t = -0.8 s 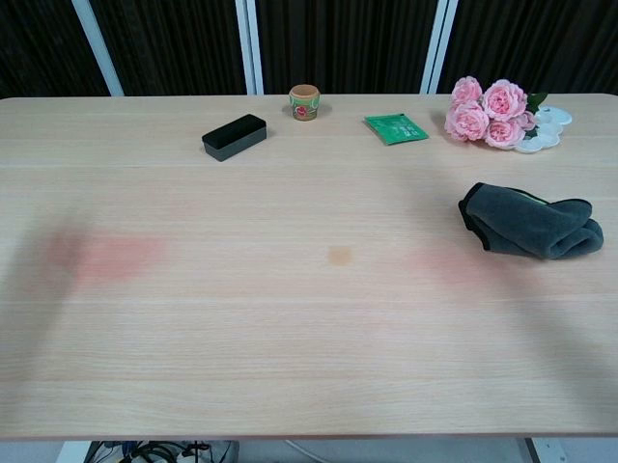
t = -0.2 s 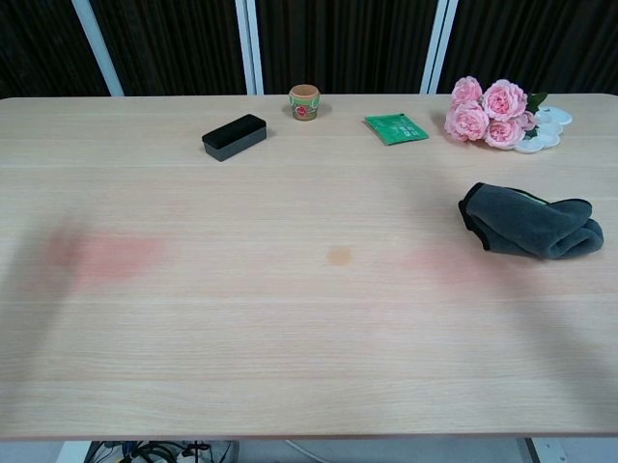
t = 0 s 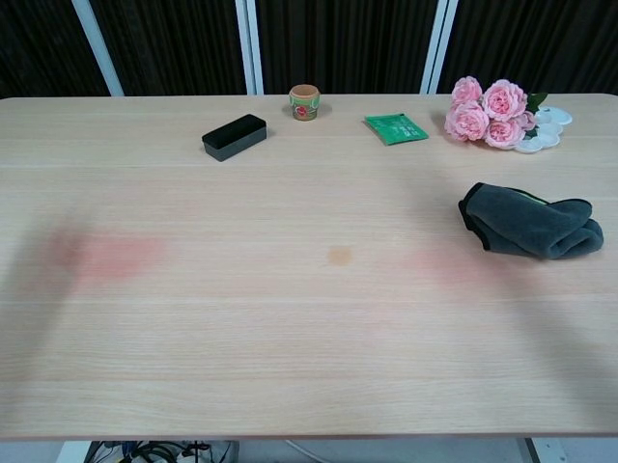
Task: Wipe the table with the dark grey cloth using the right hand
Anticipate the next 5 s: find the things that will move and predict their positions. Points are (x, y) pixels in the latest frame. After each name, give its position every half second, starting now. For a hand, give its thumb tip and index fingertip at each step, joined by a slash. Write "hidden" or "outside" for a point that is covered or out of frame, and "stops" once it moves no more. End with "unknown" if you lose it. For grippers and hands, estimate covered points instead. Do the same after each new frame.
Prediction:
dark grey cloth: (531, 222) (531, 222) (531, 222) (531, 222) (530, 225) (529, 227) (527, 235) (450, 244) (368, 258) (400, 256) (487, 231)
five-fingered robot hand: outside outside (609, 180)/(599, 73) (577, 217)/(558, 123) (548, 243)/(524, 158) (520, 250)/(495, 176) (498, 233)/(483, 191) (417, 221)/(406, 195) (340, 231)/(328, 204) (375, 229)/(364, 205) (462, 202)/(452, 180)

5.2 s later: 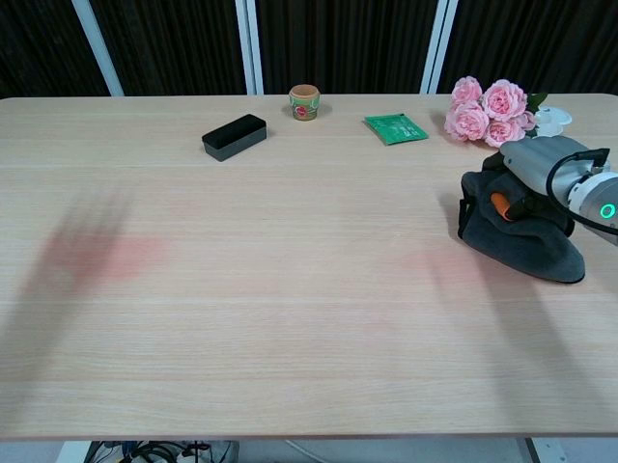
dark grey cloth: (519, 226) (404, 258) (326, 290) (381, 251) (469, 208) (445, 214) (373, 237) (382, 236) (452, 211) (532, 189) (534, 202)
five-fingered robot hand: (494, 196)/(484, 175) (374, 250)/(360, 226) (294, 280)/(276, 255) (349, 234)/(335, 211) (443, 181)/(432, 159) (415, 192)/(404, 169) (338, 222)/(325, 198) (349, 216)/(336, 193) (421, 186)/(410, 164) (506, 156)/(498, 134) (531, 161)/(517, 95)

